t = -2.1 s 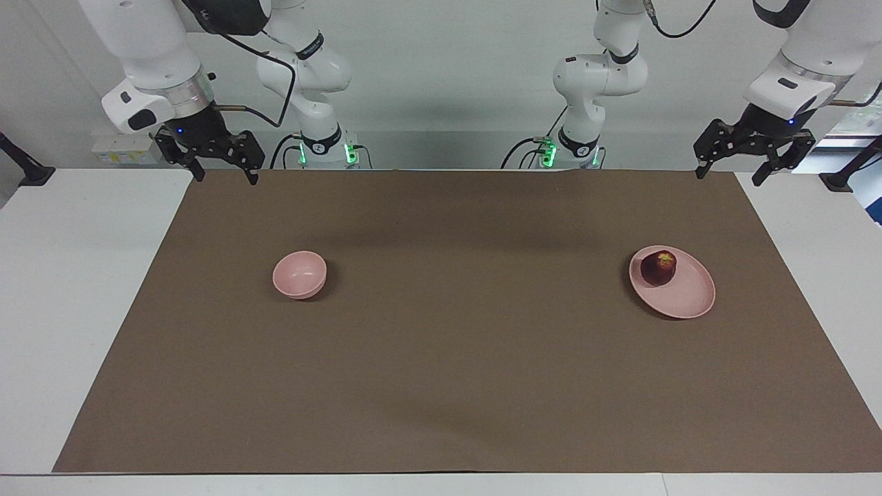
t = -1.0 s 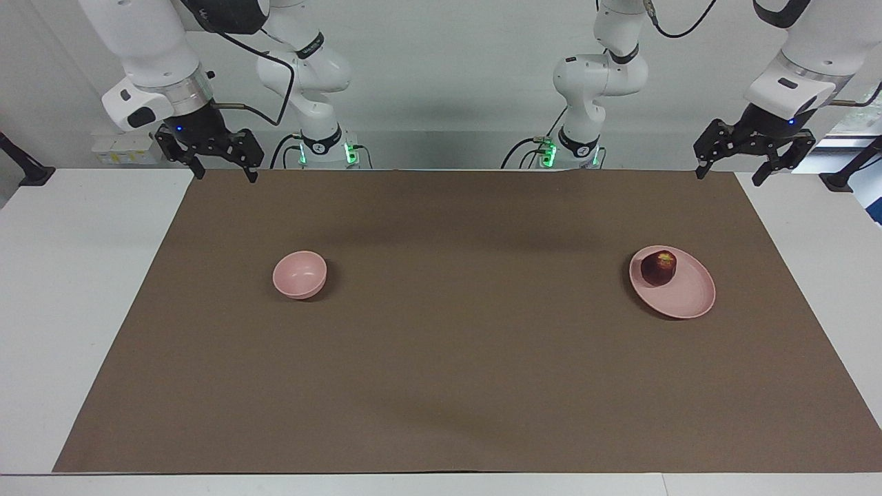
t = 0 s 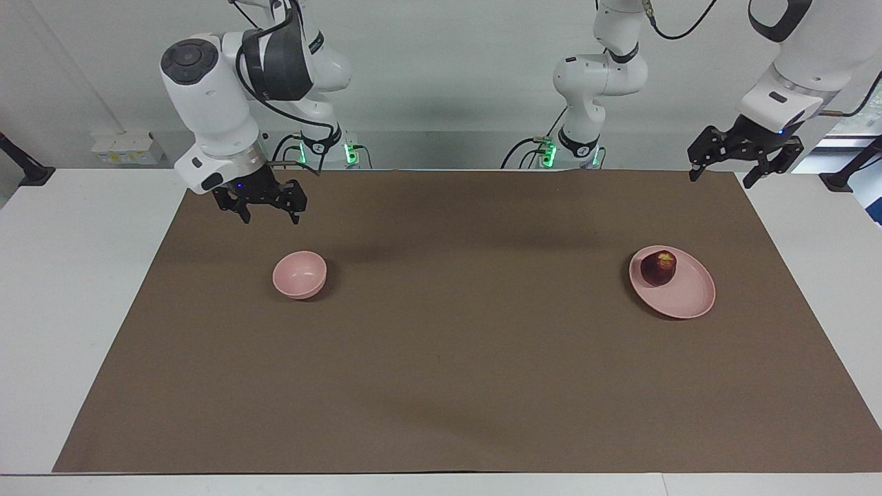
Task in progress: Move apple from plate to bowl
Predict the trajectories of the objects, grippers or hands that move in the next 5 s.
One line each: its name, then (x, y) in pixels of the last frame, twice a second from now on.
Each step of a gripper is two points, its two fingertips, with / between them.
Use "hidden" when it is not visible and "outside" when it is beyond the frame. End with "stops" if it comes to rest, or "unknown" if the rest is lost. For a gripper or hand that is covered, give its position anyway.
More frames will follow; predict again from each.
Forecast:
dark red apple: (659, 267) (659, 267) (659, 267) (659, 267) (660, 269) (644, 267) (600, 260) (550, 256) (516, 254) (505, 249) (503, 249)
robot's left gripper: (695, 179)/(745, 184) (694, 225)/(739, 230) (669, 246)/(710, 251) (653, 266)/(691, 270) (649, 269)/(683, 272) (651, 268)/(677, 271) (603, 259)/(624, 263) (540, 254)/(560, 257) (507, 252)/(528, 255) (495, 249)/(515, 252) (495, 249)/(514, 252)
robot's right gripper: (250, 220)/(295, 221) (284, 237)/(326, 241) (345, 248)/(381, 257) (386, 253)/(415, 269) (419, 255)/(441, 276) (430, 251)/(450, 274) (456, 243)/(473, 267) (487, 239)/(500, 263) stops

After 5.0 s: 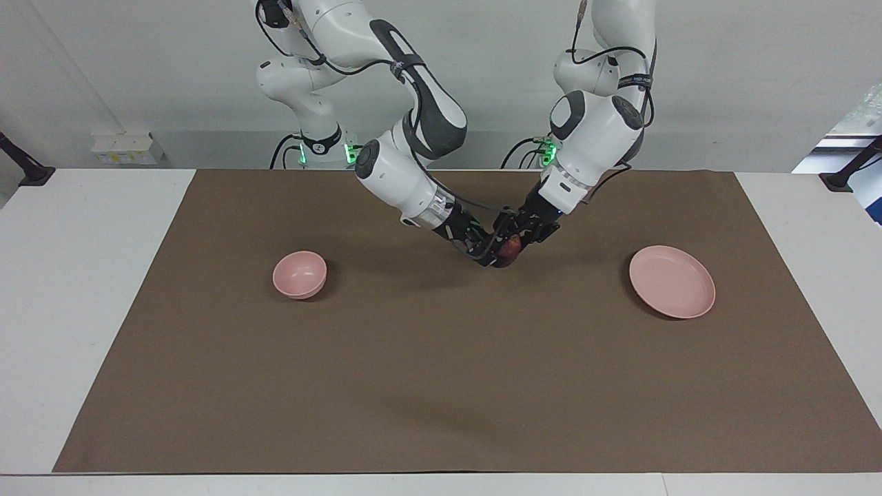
dark red apple: (503, 249) (503, 249) (501, 249) (476, 251) (418, 248) (348, 257) (303, 257) (296, 263) (299, 273) stops
robot's left gripper: (494, 249)/(514, 252) (494, 249)/(513, 252) (490, 244)/(518, 248) (505, 241)/(536, 245) (579, 258)/(616, 262) (667, 263)/(714, 267) (720, 213)/(772, 217) (713, 186)/(763, 191) (705, 182)/(755, 188) stops
robot's right gripper: (491, 244)/(500, 263) (491, 244)/(499, 263) (489, 244)/(496, 263) (463, 245)/(473, 262) (400, 245)/(419, 256) (330, 260)/(355, 264) (287, 260)/(313, 261) (283, 265)/(308, 266) (267, 263)/(307, 265) (245, 250)/(288, 253) (218, 192)/(265, 197)

